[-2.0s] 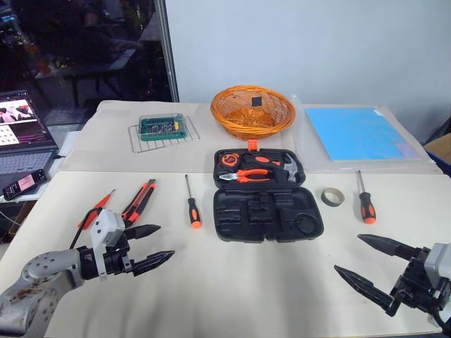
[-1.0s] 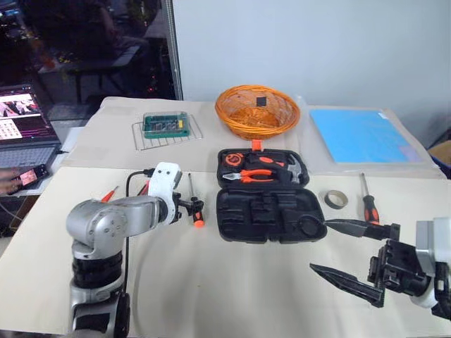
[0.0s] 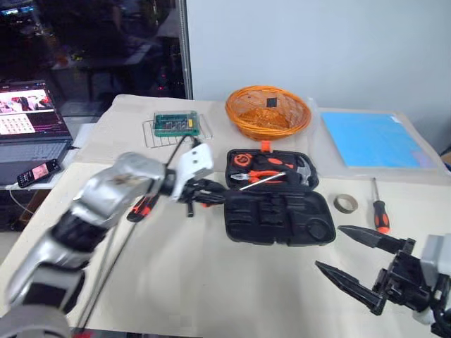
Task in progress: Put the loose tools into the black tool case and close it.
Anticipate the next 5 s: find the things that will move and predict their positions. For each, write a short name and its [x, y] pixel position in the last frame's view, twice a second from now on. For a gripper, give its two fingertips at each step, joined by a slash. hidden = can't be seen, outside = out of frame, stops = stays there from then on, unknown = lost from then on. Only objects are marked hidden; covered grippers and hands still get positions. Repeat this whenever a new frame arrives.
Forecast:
black tool case: [277, 199] [272, 197] [272, 196] [271, 195] [269, 193] [269, 193] [268, 193] [266, 193] [267, 194] [260, 193] [263, 193]
black and orange screwdriver: [239, 190] [256, 193] [256, 195] [254, 194] [253, 192] [253, 191] [250, 192] [248, 193] [249, 194] [242, 192] [245, 192]
black and orange screwdriver: [379, 208] [374, 205] [373, 204] [373, 204] [374, 205] [375, 205] [371, 204] [367, 203] [362, 202] [337, 173] [295, 188]
orange voltage tester pen: hidden [101, 206] [101, 206] [102, 206] [103, 206] [103, 207] [101, 210] [99, 212] [99, 212] [93, 217] [94, 215]
orange and black utility knife: [148, 199] hidden [142, 201] [143, 201] [144, 201] [144, 202] [143, 204] [142, 206] [142, 206] [135, 209] hidden
roll of black tape: [345, 204] [341, 200] [340, 200] [340, 200] [341, 201] [342, 201] [338, 200] [335, 199] [336, 200] [328, 197] [331, 197]
left gripper: [227, 190]/[228, 197] [247, 191]/[247, 196] [248, 192]/[247, 197] [246, 191]/[246, 197] [251, 183]/[251, 188] [260, 176]/[263, 184] [259, 180]/[267, 200] [259, 185]/[272, 215] [253, 191]/[267, 222] [228, 193]/[243, 224] [207, 198]/[220, 228]
right gripper: [338, 227]/[315, 261] [354, 229]/[327, 263] [354, 226]/[327, 260] [353, 229]/[326, 263] [352, 230]/[325, 264] [354, 223]/[329, 254] [360, 206]/[340, 231] [365, 189]/[352, 207] [363, 196]/[357, 204] [336, 170]/[333, 176] [294, 185]/[292, 191]

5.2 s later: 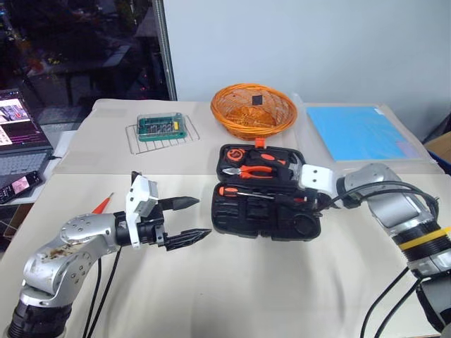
black tool case: [265, 193] [263, 195] [260, 198] [260, 198] [260, 199] [259, 199] [258, 198] [259, 198] [258, 197] [255, 197] [260, 198]
black and orange screwdriver: [276, 199] [274, 202] [272, 207] [273, 208] [273, 208] [273, 208] [273, 208] [273, 208] [272, 208] [269, 208] [273, 208]
orange voltage tester pen: [95, 213] [95, 213] [96, 213] [97, 213] [97, 213] [95, 213] [93, 214] [93, 214] [93, 214] [96, 212] [131, 196]
left gripper: [199, 201]/[211, 230] [200, 200]/[212, 229] [200, 199]/[212, 228] [200, 199]/[213, 229] [179, 194]/[197, 215] [139, 189]/[165, 197] [109, 192]/[135, 198] [84, 196]/[109, 203] [99, 196]/[121, 206] [113, 197]/[133, 207] [140, 187]/[152, 195]
right gripper: [276, 196]/[274, 201] [281, 201]/[280, 206] [289, 207]/[288, 212] [277, 193]/[276, 196] [275, 199]/[270, 207] [288, 193]/[278, 216] [295, 193]/[284, 229] [286, 194]/[275, 230] [285, 198]/[274, 233] [287, 200]/[276, 235] [296, 202]/[283, 237]

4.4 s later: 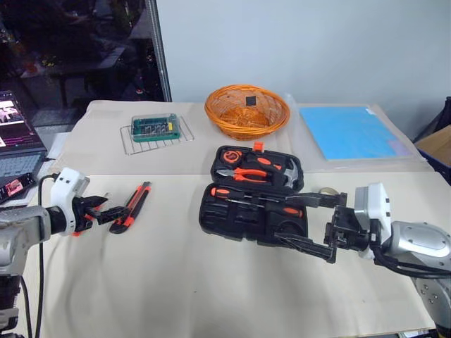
black tool case: [254, 196] [259, 198] [263, 199] [262, 198] [261, 198] [261, 198] [259, 196] stops
orange voltage tester pen: [89, 215] [124, 199] [159, 183] [214, 181] [227, 194] [240, 206] [238, 203] [238, 202] [235, 203] stops
orange and black utility knife: [131, 208] [136, 205] [141, 203] [140, 204] [139, 204] [139, 204] [137, 205] [138, 204] [138, 207] [140, 209] [145, 206]
roll of black tape: [328, 196] [333, 199] [338, 201] [336, 200] [334, 199] [333, 199] [333, 198] [334, 199] [330, 199] [328, 200] [332, 201]
left gripper: [108, 199]/[130, 210] [134, 189]/[148, 198] [161, 179]/[167, 186] [207, 180]/[210, 187] [220, 192]/[221, 198] [234, 203]/[233, 208] [241, 192]/[240, 197] [245, 191]/[244, 195] [236, 198]/[235, 201] [216, 199]/[217, 204] [184, 199]/[191, 204]
right gripper: [285, 200]/[274, 235] [294, 202]/[282, 236] [304, 204]/[289, 238] [320, 207]/[304, 241] [329, 208]/[310, 241] [338, 208]/[317, 242] [335, 210]/[314, 243] [332, 210]/[312, 243] [330, 211]/[310, 244] [326, 211]/[307, 245] [320, 210]/[302, 244]

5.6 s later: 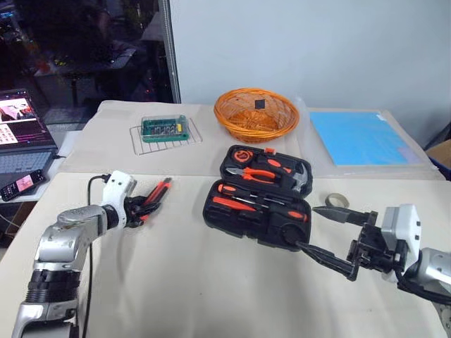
orange and black utility knife: [150, 202] [199, 208] [244, 221] [246, 222] [244, 223] [244, 223] [243, 224] [245, 224] stops
left gripper: [147, 199]/[159, 205] [193, 202]/[201, 212] [235, 215]/[237, 227] [236, 216]/[238, 229] [243, 209]/[243, 215] [247, 202]/[246, 205] [251, 194]/[250, 197] [229, 205]/[228, 209] [230, 212]/[230, 215] [235, 192]/[241, 210] [246, 185]/[258, 210]
right gripper: [312, 208]/[296, 242] [330, 217]/[310, 252] [348, 225]/[326, 261] [347, 222]/[324, 257] [343, 221]/[321, 256] [341, 221]/[319, 257] [338, 222]/[316, 258] [331, 221]/[311, 257] [334, 222]/[312, 255] [353, 210]/[328, 231] [338, 200]/[327, 211]

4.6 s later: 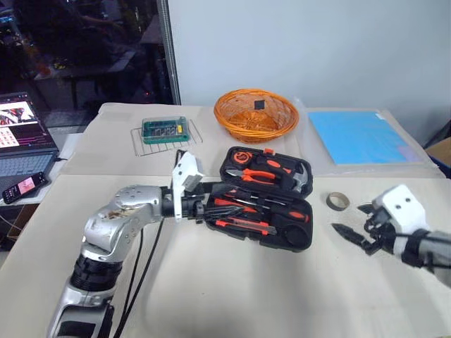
black tool case: [261, 199] [264, 199] [263, 198] [262, 198] [256, 196] [256, 197] [259, 198] [264, 204] [264, 208] stops
black and orange screwdriver: [249, 196] [251, 195] [250, 195] [249, 194] [243, 193] [244, 193] [246, 194] [251, 201] [252, 204] stops
black and orange screwdriver: [276, 211] [278, 211] [277, 210] [276, 210] [270, 208] [270, 208] [273, 210] [277, 218] [278, 221] stops
orange voltage tester pen: [237, 206] [238, 206] [238, 205] [237, 205] [232, 204] [233, 204] [235, 205] [238, 212] [238, 214] stops
orange and black utility knife: [246, 225] [247, 225] [247, 225] [247, 224] [242, 222] [242, 222] [244, 223] [247, 230] [246, 233] stops
roll of black tape: [338, 201] [338, 201] [317, 215] [301, 232] [294, 230] [290, 226] [293, 230] [299, 244] [298, 250] stops
left gripper: [235, 187]/[244, 208] [249, 185]/[262, 211] [239, 191]/[251, 217] [232, 196]/[242, 223] [231, 196]/[241, 222] [231, 196]/[241, 221] [230, 196]/[240, 220] [230, 196]/[241, 220] [219, 173]/[235, 188] [228, 165]/[237, 174] [234, 166]/[236, 172]
right gripper: [357, 207]/[332, 225] [333, 198]/[326, 208] [313, 215]/[307, 225] [300, 232]/[292, 242] [294, 230]/[286, 240] [290, 227]/[282, 236] [293, 230]/[286, 240] [300, 242]/[291, 251] [316, 208]/[301, 221] [315, 189]/[308, 199] [314, 185]/[313, 192]

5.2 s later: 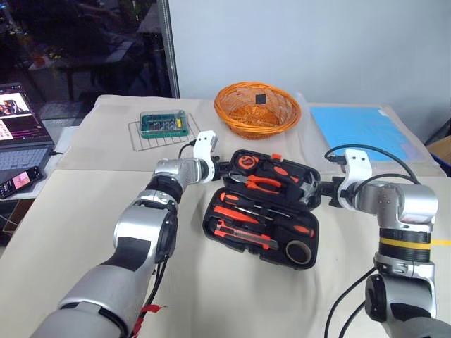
black tool case: [263, 208] [252, 201] [238, 193] [233, 197] [237, 237] [233, 230] [224, 215] [222, 213] stops
black and orange screwdriver: [251, 204] [238, 203] [222, 201] [215, 200] hidden hidden hidden hidden hidden hidden hidden
black and orange screwdriver: [280, 222] [268, 217] [253, 211] [247, 210] hidden hidden hidden hidden hidden hidden hidden
orange voltage tester pen: [237, 215] [227, 215] [214, 214] [206, 215] hidden hidden hidden hidden hidden hidden hidden
orange and black utility knife: [247, 235] [237, 234] [226, 233] [219, 232] hidden hidden hidden hidden hidden hidden hidden
roll of black tape: [298, 253] [288, 245] [276, 235] [270, 233] hidden hidden hidden hidden hidden hidden hidden
left gripper: [232, 165]/[233, 172] [215, 164]/[217, 170] [194, 162]/[196, 167] [174, 175]/[177, 183] [140, 227]/[145, 254] [197, 228]/[197, 246] [214, 226]/[213, 230] [210, 228]/[209, 232] stops
right gripper: [316, 185]/[316, 192] [305, 177]/[304, 183] [291, 167]/[290, 171] [297, 181]/[295, 185] [341, 251]/[338, 256] [280, 252]/[278, 256] [280, 213]/[276, 218] [255, 231]/[233, 250] [246, 236]/[224, 248] [243, 236]/[230, 242] [241, 232]/[230, 238]

